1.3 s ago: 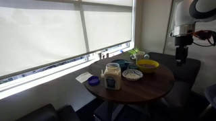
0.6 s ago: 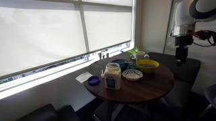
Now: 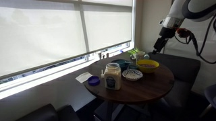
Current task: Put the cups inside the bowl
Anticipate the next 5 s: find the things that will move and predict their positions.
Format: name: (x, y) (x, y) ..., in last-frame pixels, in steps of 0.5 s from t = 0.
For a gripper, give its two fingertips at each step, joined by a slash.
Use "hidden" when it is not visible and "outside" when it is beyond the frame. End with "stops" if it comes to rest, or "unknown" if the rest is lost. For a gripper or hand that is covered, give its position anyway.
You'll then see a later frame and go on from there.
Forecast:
white patterned cups: (140, 58) (140, 58) (140, 58) (140, 58) (140, 58) (140, 58) (140, 58) (136, 50) (133, 50) (135, 60) (137, 67)
gripper: (159, 53)/(155, 55) (143, 46)/(137, 47) (152, 46)/(145, 47) (154, 49)/(145, 49) (152, 53)/(143, 52) (146, 56)/(141, 56) (144, 56)/(143, 56) (140, 49)/(140, 49) (137, 44)/(136, 44) (137, 56)/(137, 56) (141, 63)/(141, 63)

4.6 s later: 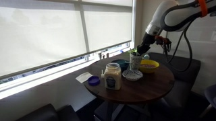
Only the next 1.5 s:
white patterned cups: (135, 63) (137, 68) (136, 69) (135, 69)
gripper: (138, 58)/(138, 58) (141, 64)/(140, 64) (139, 66)/(139, 66) (137, 58)/(133, 58)

